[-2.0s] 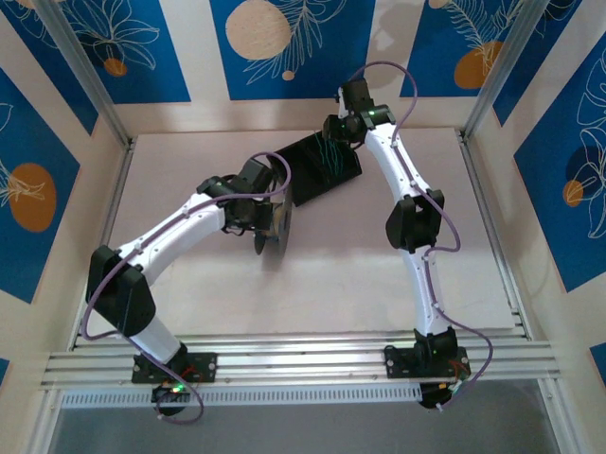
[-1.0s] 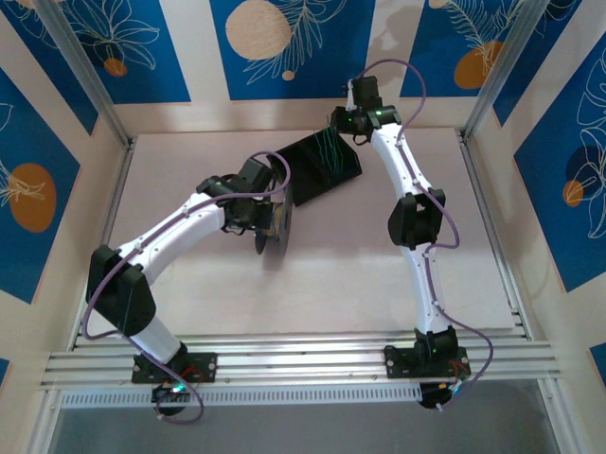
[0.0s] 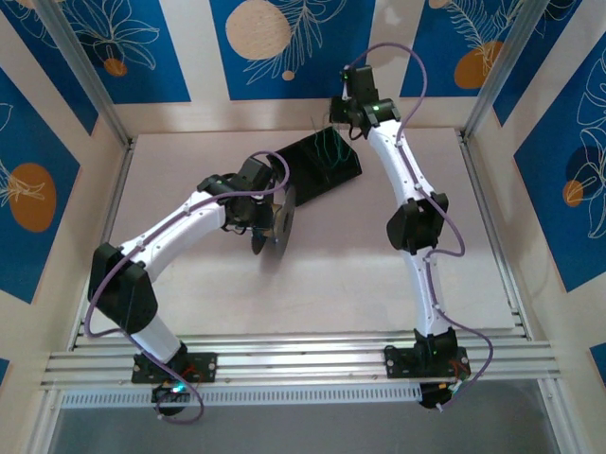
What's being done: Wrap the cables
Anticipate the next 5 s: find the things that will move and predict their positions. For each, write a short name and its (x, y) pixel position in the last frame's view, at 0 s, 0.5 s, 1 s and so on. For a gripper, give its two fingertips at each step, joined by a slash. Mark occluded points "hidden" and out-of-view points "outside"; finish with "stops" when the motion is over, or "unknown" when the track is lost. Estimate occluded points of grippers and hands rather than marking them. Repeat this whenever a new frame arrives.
green cable: (330, 143) (348, 105) (365, 134) (365, 142) (366, 151) (367, 159) (370, 166) (367, 162) (328, 129) (318, 137) (365, 154)
robot's left gripper: (254, 222)/(265, 222) (249, 220)/(272, 221) (241, 214)/(276, 214) (235, 207)/(267, 205) (283, 155)/(309, 154) (348, 161)/(361, 161) (353, 164)/(359, 163) (343, 160)/(343, 160) (191, 91)/(192, 91) (132, 84)/(133, 84) (265, 108)/(266, 108)
robot's right gripper: (340, 108)/(341, 108) (356, 77)/(357, 77) (378, 99)/(378, 100) (380, 113)/(380, 113) (398, 120)/(399, 120) (397, 136)/(398, 136) (403, 139)/(404, 139) (412, 143)/(413, 143) (445, 169)/(445, 170) (472, 196)/(472, 196) (455, 201)/(455, 201)

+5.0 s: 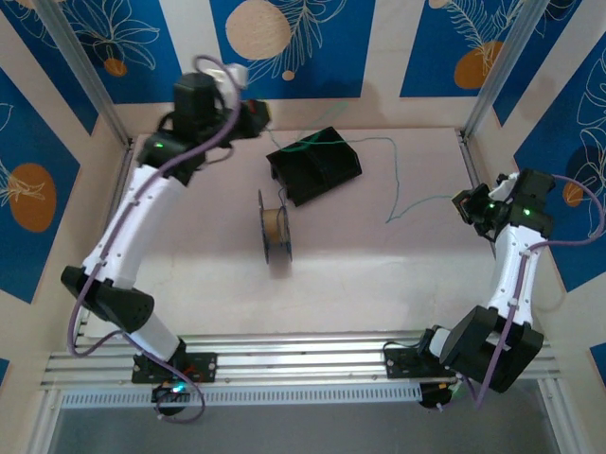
green cable: (365, 154) (403, 178) (401, 166) (396, 175) (394, 186) (394, 194) (394, 195) (394, 197) (393, 194) (391, 195) (384, 189)
robot's left gripper: (268, 109)/(268, 109) (343, 114)/(343, 114) (352, 119)/(352, 119) (347, 137)/(347, 137) (340, 144)/(340, 144) (337, 148)/(337, 148) (337, 152)/(338, 153) (334, 155)/(335, 155) (333, 152)/(333, 152) (334, 155)/(334, 155) (334, 157)/(334, 157)
robot's right gripper: (455, 201)/(455, 201) (450, 170)/(460, 193) (416, 147)/(423, 160) (397, 161)/(414, 160) (396, 183)/(419, 166) (383, 188)/(400, 168) (375, 175)/(385, 163) (384, 157)/(384, 157) (378, 179)/(401, 155) (363, 182)/(378, 155) (366, 165)/(366, 164)

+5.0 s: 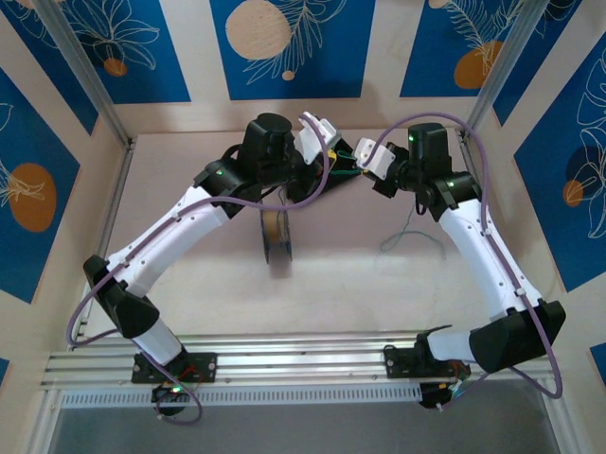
green cable: (384, 189) (375, 199) (364, 184) (381, 172) (383, 171) (378, 181) (382, 187) (372, 207) (363, 226) (355, 242) (354, 244)
robot's left gripper: (334, 157)/(334, 157) (329, 154)/(329, 154) (334, 142)/(334, 142) (343, 128)/(343, 128) (341, 132)/(342, 132) (331, 139)/(331, 139) (336, 142)/(336, 142) (326, 144)/(339, 139) (259, 157)/(293, 152) (224, 201)/(261, 199) (233, 213)/(263, 209)
robot's right gripper: (366, 165)/(366, 164) (384, 143)/(385, 142) (407, 135)/(409, 135) (427, 128)/(450, 140) (409, 153)/(417, 168) (393, 155)/(401, 161) (386, 143)/(394, 148) (388, 150)/(388, 150) (365, 187)/(365, 187) (358, 206)/(359, 206) (359, 194)/(359, 194)

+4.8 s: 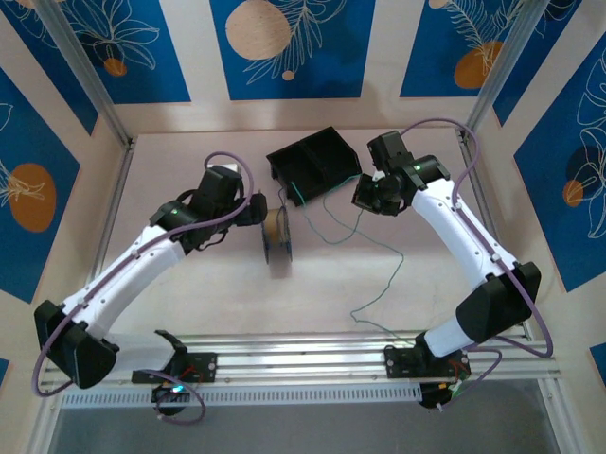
grey cable spool: (276, 227) (276, 227) (276, 227) (276, 227) (276, 227) (276, 225) (278, 220) (280, 215) (266, 184) (272, 175) (277, 167)
green cable: (355, 243) (352, 245) (348, 242) (340, 251) (336, 255) (336, 252) (335, 251) (329, 246) (339, 232) (341, 215) (343, 198)
robot's left gripper: (228, 207)/(259, 204) (231, 211)/(260, 205) (242, 213)/(271, 206) (249, 216)/(272, 212) (251, 214)/(271, 208) (257, 212)/(272, 207) (260, 213)/(271, 209) (262, 212)/(263, 212) (244, 183)/(245, 182) (237, 165)/(237, 164) (249, 167)/(250, 166)
robot's right gripper: (362, 204)/(362, 204) (349, 203)/(349, 203) (342, 199)/(342, 199) (334, 207)/(334, 207) (332, 206)/(332, 206) (329, 199)/(329, 199) (327, 201)/(327, 201) (325, 196)/(325, 196) (323, 190)/(324, 191) (319, 185)/(319, 185) (322, 168)/(322, 168)

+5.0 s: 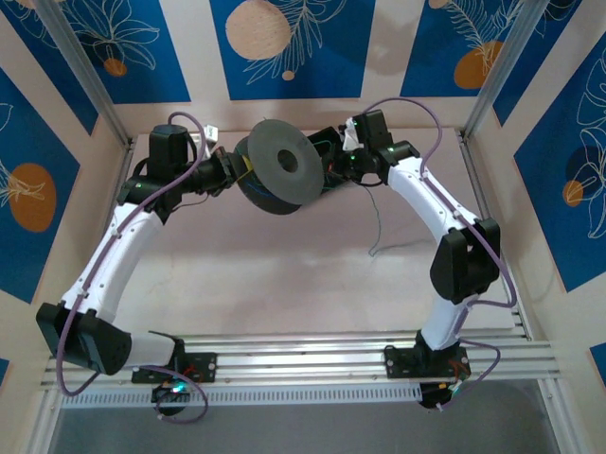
grey cable spool: (277, 167) (270, 149) (268, 132) (276, 120) (280, 116) (281, 114) (279, 132) (277, 177) (275, 213) (274, 221) (271, 217)
green cable: (343, 198) (334, 193) (329, 176) (340, 172) (347, 173) (349, 170) (349, 179) (341, 186) (334, 190) (334, 188) (332, 183)
robot's left gripper: (249, 167)/(250, 166) (238, 149)/(239, 149) (236, 134)/(236, 133) (244, 119)/(244, 119) (247, 115)/(247, 115) (247, 115)/(247, 114) (248, 123)/(248, 123) (239, 162)/(240, 162) (262, 205)/(263, 206) (260, 210)/(261, 210) (253, 206)/(254, 206)
robot's right gripper: (322, 168)/(322, 168) (328, 152)/(343, 160) (344, 145)/(356, 151) (356, 133)/(363, 138) (327, 123)/(330, 127) (313, 124)/(312, 128) (314, 124)/(314, 124) (356, 122)/(356, 122) (353, 113)/(353, 114) (343, 107)/(343, 107) (326, 102)/(326, 102)

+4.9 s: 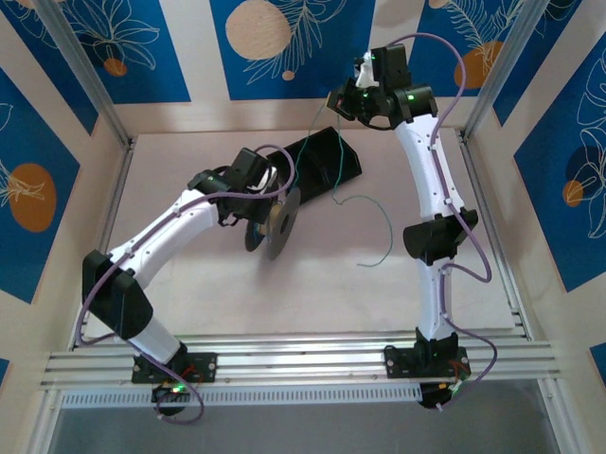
grey cable spool: (273, 219) (264, 211) (256, 204) (249, 195) (242, 185) (237, 176) (235, 176) (232, 166) (230, 156) (235, 153) (247, 157)
green cable: (334, 183) (325, 186) (315, 189) (310, 197) (312, 210) (317, 224) (332, 239) (335, 232) (337, 225) (341, 221) (345, 221)
robot's left gripper: (257, 208)/(258, 209) (241, 194)/(242, 194) (243, 194)/(244, 194) (232, 191)/(233, 191) (219, 181)/(220, 180) (214, 174)/(215, 174) (209, 174)/(210, 173) (200, 162)/(200, 161) (198, 149)/(198, 148) (204, 152)/(204, 151) (217, 152)/(218, 152)
robot's right gripper: (329, 103)/(330, 103) (313, 97)/(313, 97) (292, 98)/(293, 98) (273, 113)/(273, 114) (274, 146)/(275, 146) (260, 167)/(260, 167) (274, 209)/(274, 209) (291, 219)/(291, 219) (294, 205)/(294, 205) (302, 194)/(302, 194) (305, 194)/(308, 192)

